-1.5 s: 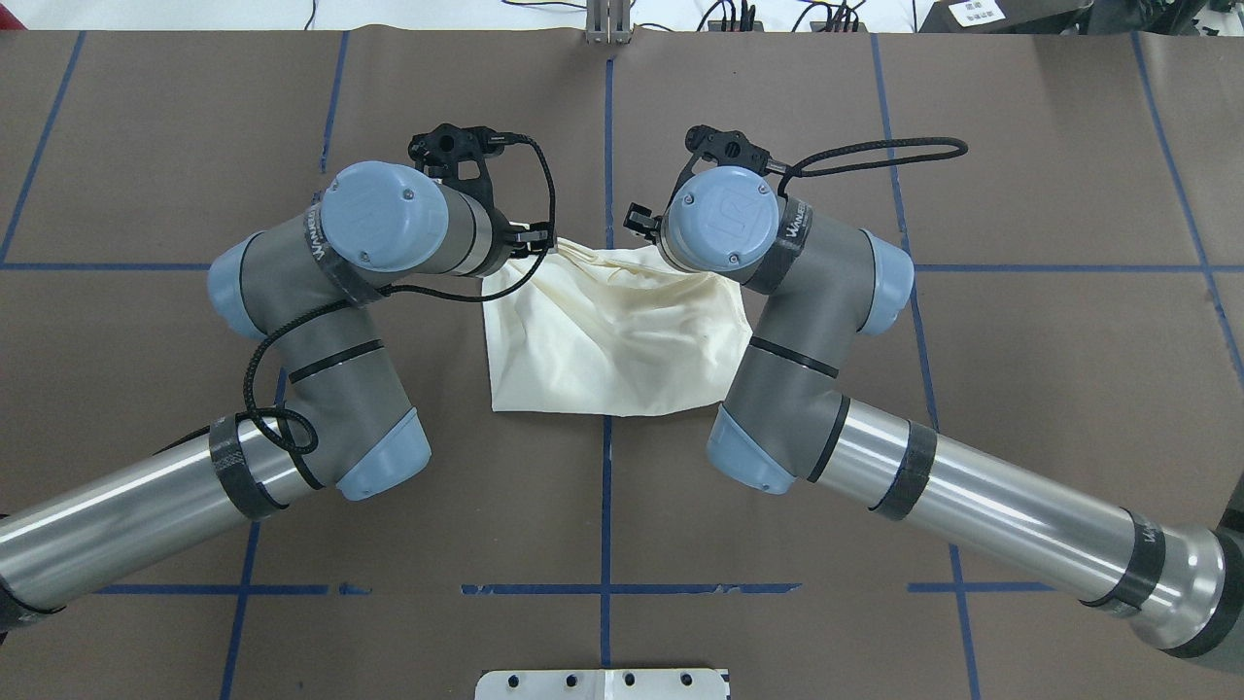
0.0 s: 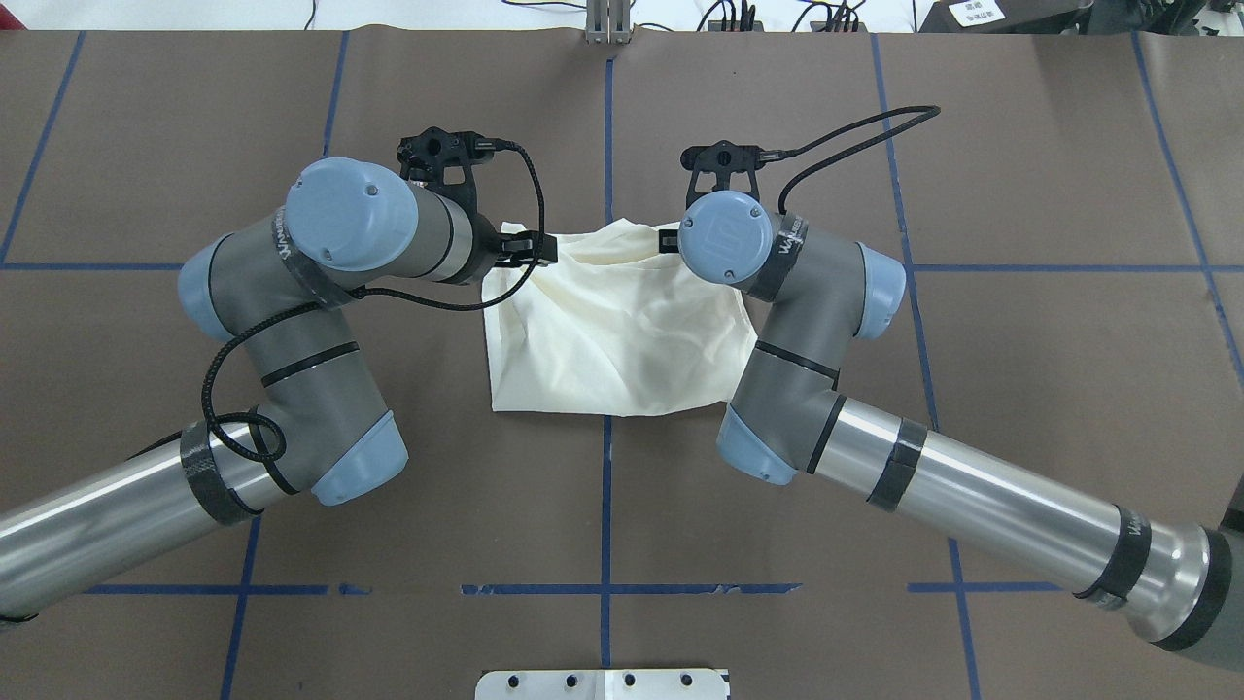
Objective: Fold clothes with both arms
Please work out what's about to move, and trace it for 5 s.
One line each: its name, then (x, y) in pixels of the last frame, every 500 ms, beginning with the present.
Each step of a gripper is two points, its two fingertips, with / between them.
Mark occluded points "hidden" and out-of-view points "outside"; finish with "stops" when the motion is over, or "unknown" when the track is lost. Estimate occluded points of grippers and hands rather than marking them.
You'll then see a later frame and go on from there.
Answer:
robot's left gripper: (472, 261)/(542, 258) (476, 265)/(546, 262) (494, 331)/(558, 329) (507, 379)/(570, 377) (536, 387)/(563, 386) (529, 392)/(530, 392) (506, 399)/(511, 399) (481, 376)/(536, 373) (498, 373)/(556, 365) (497, 377)/(553, 368) (511, 379)/(569, 371)
robot's right gripper: (685, 244)/(752, 244) (710, 199)/(777, 204) (699, 171)/(768, 181) (700, 170)/(769, 180) (702, 171)/(771, 180) stops

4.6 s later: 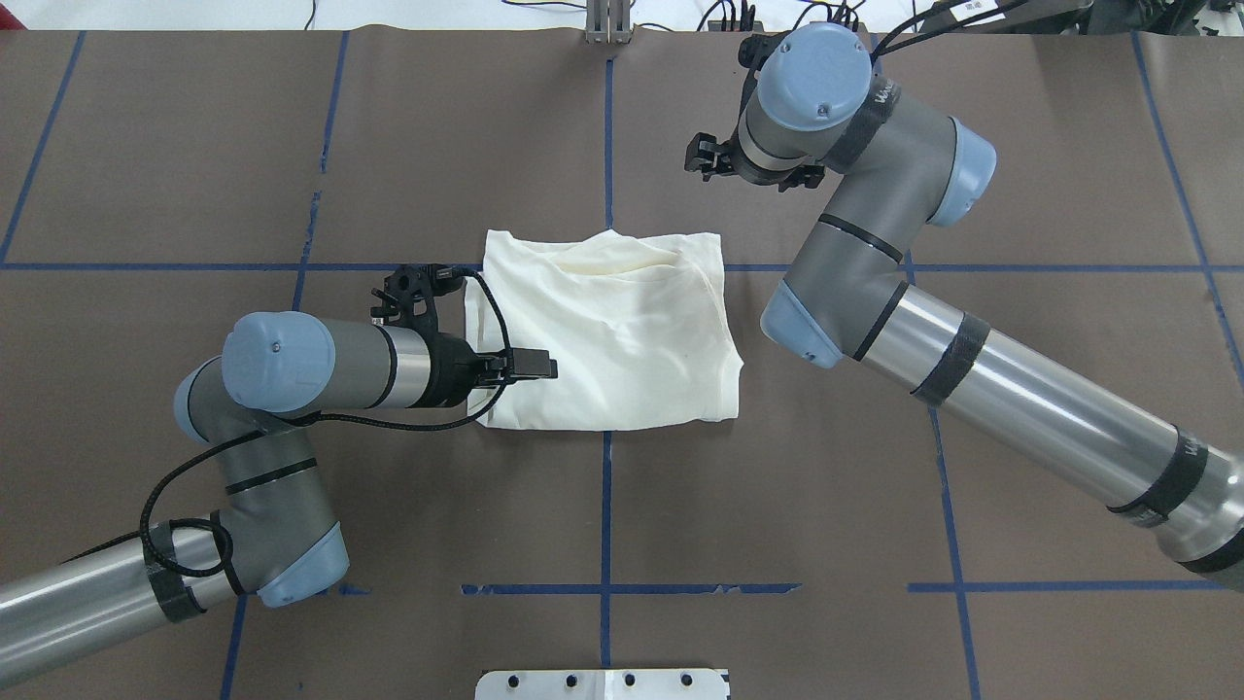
robot's left gripper: (497, 378)/(554, 369) (515, 378)/(572, 370) (514, 387)/(572, 379) (503, 399)/(560, 392) (506, 387)/(563, 380) (452, 325)/(516, 319) (218, 228)/(299, 247) outside outside outside outside
robot's right gripper: (708, 175)/(777, 184) (708, 175)/(777, 184) (709, 175)/(778, 185) (709, 175)/(778, 185) (709, 174)/(779, 184) (790, 154)/(862, 160) (1044, 116)/(1130, 100) outside outside outside outside

